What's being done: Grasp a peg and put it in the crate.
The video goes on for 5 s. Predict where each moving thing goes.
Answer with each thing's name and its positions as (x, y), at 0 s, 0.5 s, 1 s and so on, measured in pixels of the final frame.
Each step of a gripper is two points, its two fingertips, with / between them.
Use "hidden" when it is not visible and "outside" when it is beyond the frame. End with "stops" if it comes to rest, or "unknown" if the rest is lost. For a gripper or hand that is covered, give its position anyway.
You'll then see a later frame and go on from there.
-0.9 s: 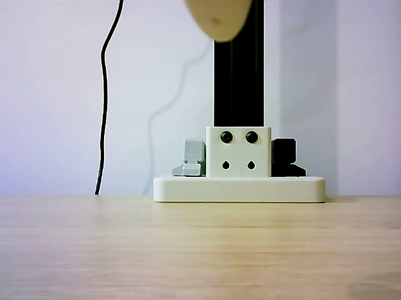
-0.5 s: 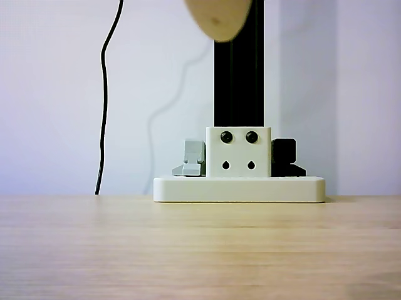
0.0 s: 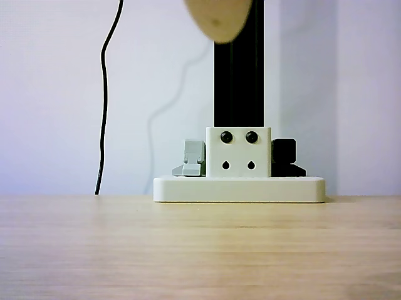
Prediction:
blue clothes peg: hidden hidden hidden (276, 264) (223, 244) (228, 200) (234, 154) (237, 122) (236, 107) (236, 124) (249, 178)
white robot gripper: (221, 39)/(223, 42) (232, 178)/(236, 181) (235, 175)/(256, 182) (207, 187)/(266, 194) (169, 201)/(262, 205) (187, 183)/(261, 187) (206, 165)/(259, 170) (216, 147)/(257, 152) (215, 128)/(254, 134) (208, 112)/(251, 119) (185, 86)/(251, 97)

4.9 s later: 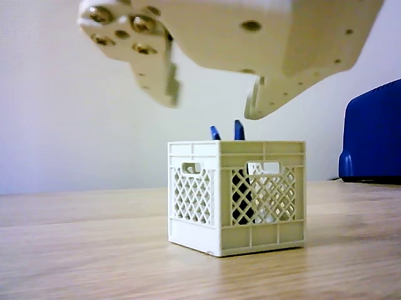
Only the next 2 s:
blue clothes peg: (235, 178) (308, 178) hidden hidden hidden
white robot gripper: (174, 107)/(251, 119) (227, 2)/(251, 12) outside outside (219, 49)/(221, 52)

